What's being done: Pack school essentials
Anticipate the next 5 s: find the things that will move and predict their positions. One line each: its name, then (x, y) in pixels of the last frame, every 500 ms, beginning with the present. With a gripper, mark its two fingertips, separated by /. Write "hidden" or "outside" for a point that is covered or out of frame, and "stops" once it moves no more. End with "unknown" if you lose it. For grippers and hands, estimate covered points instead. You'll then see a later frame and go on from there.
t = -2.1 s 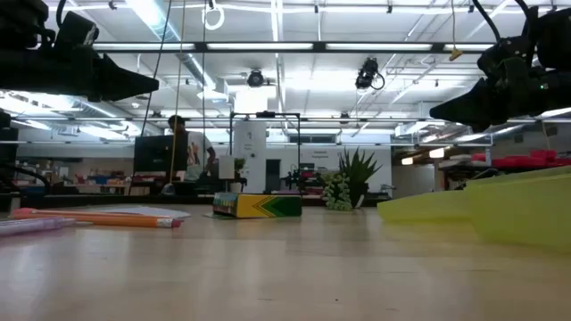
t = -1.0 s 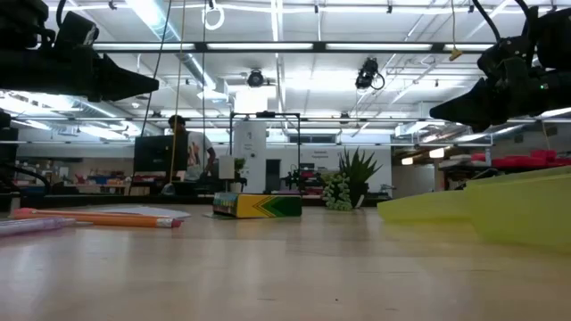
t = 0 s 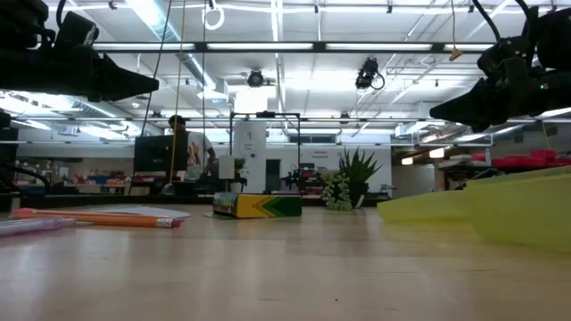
robot's left gripper: (159, 86)/(159, 83) (159, 86)/(159, 83) (159, 87)/(159, 84) (159, 87)/(159, 84) (159, 86)/(159, 84) (159, 83)/(158, 62) (159, 74)/(156, 48) (141, 53)/(135, 28) (119, 85)/(115, 62) (127, 69)/(120, 47) (94, 69)/(81, 51)
robot's right gripper: (429, 115)/(428, 117) (424, 92)/(425, 95) (425, 81)/(424, 85) (399, 52)/(399, 56) (341, 40)/(341, 45) (300, 12)/(300, 17) outside outside outside outside outside

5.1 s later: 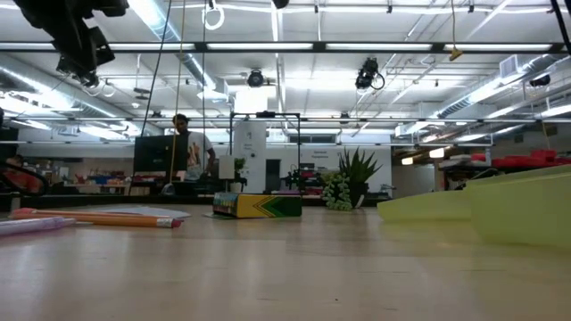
orange pencil with pink cap eraser: (95, 217) (95, 217) (95, 217) (95, 217) (95, 217) (95, 217) (95, 217) (95, 217) (93, 217) (91, 217) (96, 204)
robot's left gripper: (91, 70)/(76, 53) (53, 114)/(33, 100) (43, 161)/(23, 155) (16, 165)/outside (5, 143)/outside (7, 130)/outside (9, 130)/outside (11, 131)/outside (10, 131)/outside (14, 132)/outside (20, 136)/outside
robot's right gripper: outside outside (241, 1)/(245, 14) (243, 35)/(247, 46) (187, 67)/(195, 78) (134, 106)/(145, 115) (145, 195)/(155, 195) (152, 214)/(161, 213) (168, 233)/(175, 231) (173, 233)/(175, 233) (189, 204)/(190, 203)

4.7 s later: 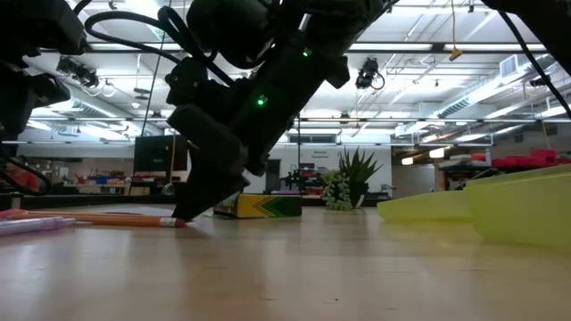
orange pencil with pink cap eraser: (91, 217) (99, 196) (99, 195) (97, 182) (121, 154) (188, 123) (278, 92) (410, 67) hidden hidden hidden
robot's left gripper: (17, 134)/outside (22, 137)/outside (49, 151)/(3, 134) (56, 166)/(15, 154) (53, 152)/(15, 138) (53, 147)/(16, 134) (53, 147)/(17, 133) (53, 146)/(19, 131) (66, 134)/(43, 111) (79, 119)/(66, 90) (80, 117)/(71, 87)
robot's right gripper: (181, 224)/(183, 223) (190, 183)/(192, 183) (191, 176)/(193, 177) (186, 160)/(187, 161) (208, 129)/(209, 130) (287, 62)/(286, 64) (356, 37)/(354, 39) (502, 7)/(497, 11) outside outside outside

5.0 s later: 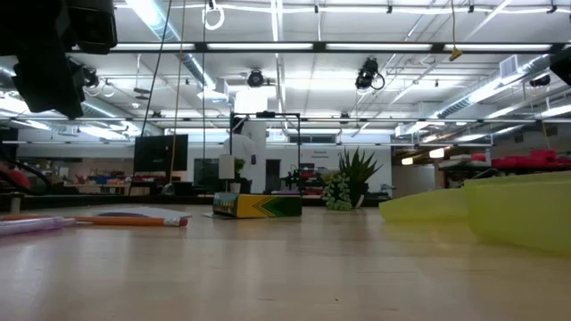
robot's left gripper: (80, 117)/(71, 87) (80, 118)/(72, 86) (76, 124)/(68, 94) (58, 128)/(47, 100) (33, 124)/(14, 95) (18, 128)/outside (36, 122)/outside (72, 74)/(41, 56) (106, 54)/(82, 31) (129, 59)/(115, 41) (129, 59)/(115, 41)
robot's right gripper: outside outside outside (569, 76)/(538, 92) (399, 82)/(387, 94) (293, 113)/(291, 121) (233, 131)/(235, 136) (172, 151)/(179, 155) (145, 162)/(159, 167) (143, 146)/(158, 154) (137, 125)/(153, 135)

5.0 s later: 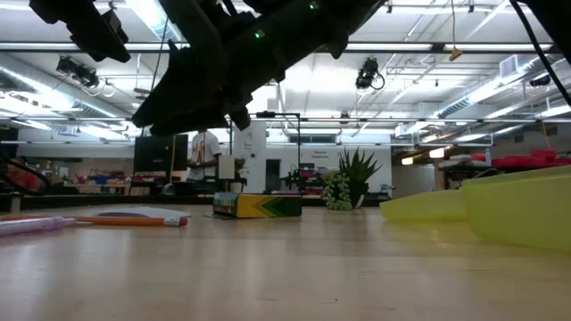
orange pencil with silver ferrule: (91, 220) (91, 220) (91, 220) (91, 220) (89, 220) (91, 221) (90, 221) (87, 220) (87, 192) (91, 166) (116, 144)
robot's left gripper: (129, 59)/(115, 41) (129, 59)/(115, 41) (128, 61)/(114, 43) (124, 65)/(111, 47) (124, 65)/(111, 47) (123, 65)/(110, 46) (123, 65)/(109, 46) (115, 43)/(100, 21) (115, 42)/(99, 22) (109, 50)/(96, 33) (116, 48)/(108, 32)
robot's right gripper: (137, 125)/(153, 135) (156, 163)/(168, 166) (140, 193)/(153, 192) (97, 221)/(116, 218) (108, 235)/(120, 232) (119, 243)/(123, 242) (118, 241)/(122, 240) (101, 222)/(104, 221) (93, 183)/(97, 183) (116, 155)/(119, 157) (170, 129)/(171, 130)

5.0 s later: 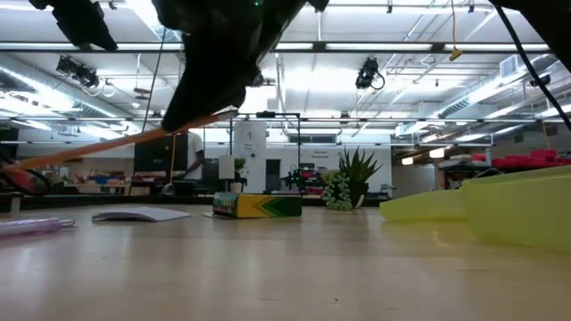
orange pencil with silver ferrule: (116, 144) (174, 123) (357, 78) hidden hidden hidden hidden hidden hidden hidden hidden
robot's left gripper: (116, 48)/(108, 32) (118, 46)/(110, 30) (123, 46)/(116, 31) (129, 47)/(125, 33) (131, 44)/(132, 27) (130, 44)/(132, 26) (115, 46)/(114, 25) (79, 62)/(75, 41) (51, 75)/(43, 54) (37, 73)/(27, 50) (40, 52)/(25, 27)
robot's right gripper: (170, 129)/(171, 130) (223, 106)/(223, 109) (400, 68)/(396, 72) outside outside outside outside (539, 69)/(504, 87) (400, 86)/(388, 97) (272, 88)/(272, 97) (203, 100)/(206, 109)

